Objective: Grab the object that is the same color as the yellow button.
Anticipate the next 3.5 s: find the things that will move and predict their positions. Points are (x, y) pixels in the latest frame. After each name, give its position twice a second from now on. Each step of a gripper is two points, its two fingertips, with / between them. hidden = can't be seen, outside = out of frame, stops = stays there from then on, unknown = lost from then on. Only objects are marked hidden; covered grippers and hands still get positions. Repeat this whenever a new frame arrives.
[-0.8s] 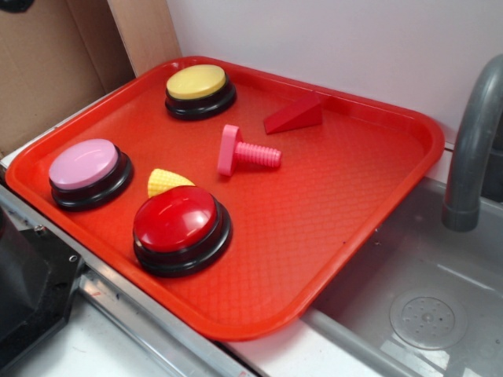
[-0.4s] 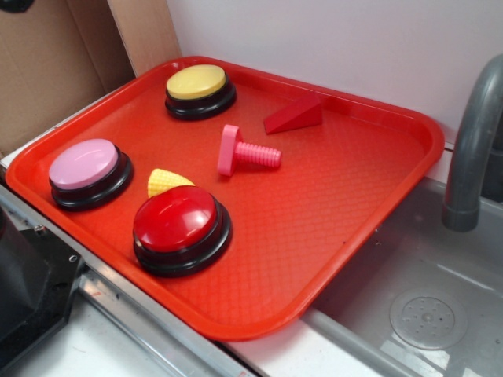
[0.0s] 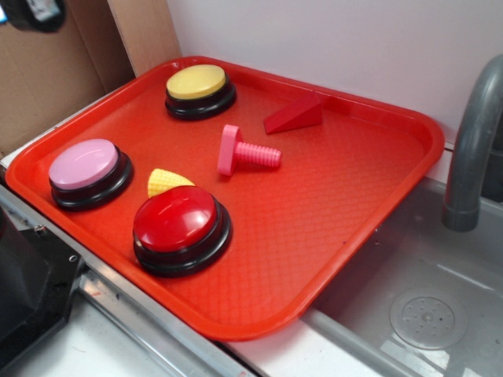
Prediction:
yellow toy corn piece: (169, 185) (169, 185) (169, 185) (169, 186) (168, 187) (167, 188) (162, 167) (155, 124)
pink toy bolt: (244, 152) (244, 152) (244, 152) (244, 148) (244, 144) stops
robot's right gripper: (15, 25)/(60, 28) (79, 87)/(141, 84) (112, 142)/(179, 139) (127, 169)/(191, 168) (140, 192)/(201, 189) (150, 206)/(209, 198) (145, 195)/(200, 186) (144, 142)/(200, 136)

